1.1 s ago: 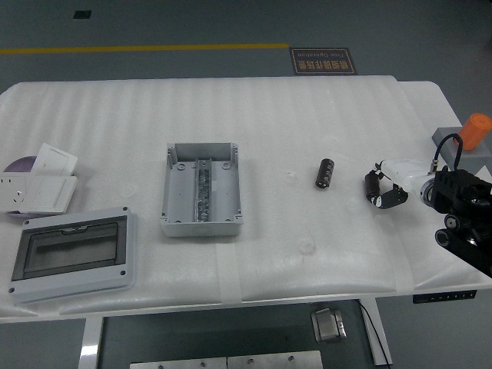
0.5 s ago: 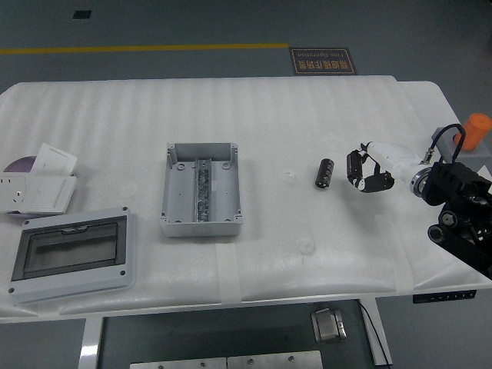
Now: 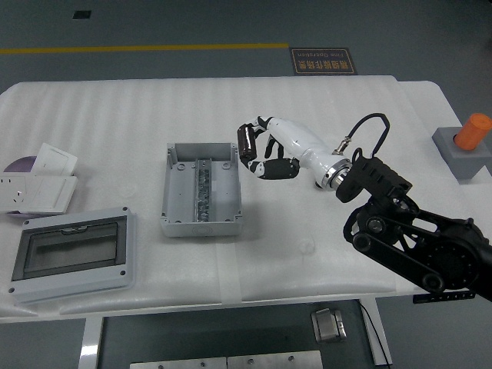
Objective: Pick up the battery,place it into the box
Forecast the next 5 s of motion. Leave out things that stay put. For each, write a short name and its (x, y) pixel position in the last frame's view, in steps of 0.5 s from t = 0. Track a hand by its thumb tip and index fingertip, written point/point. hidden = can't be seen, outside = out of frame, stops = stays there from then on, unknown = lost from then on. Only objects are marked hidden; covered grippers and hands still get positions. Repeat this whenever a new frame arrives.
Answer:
dark cylindrical battery: (247, 143) (213, 183) (224, 207) stops
dark cylindrical battery: (324, 173) (324, 173) (324, 173) (324, 173) (324, 173) (324, 173) (322, 171) (279, 171) (209, 175) (183, 201) (180, 207)
white and black robot hand: (245, 162)/(245, 125) (210, 201)/(211, 165) (254, 174)/(263, 126) (326, 178)/(334, 135) (317, 188)/(327, 148) (312, 189)/(324, 149) (317, 185)/(323, 154) (277, 187)/(278, 153) (210, 194)/(207, 156) (209, 189)/(211, 143) (299, 158)/(315, 115)

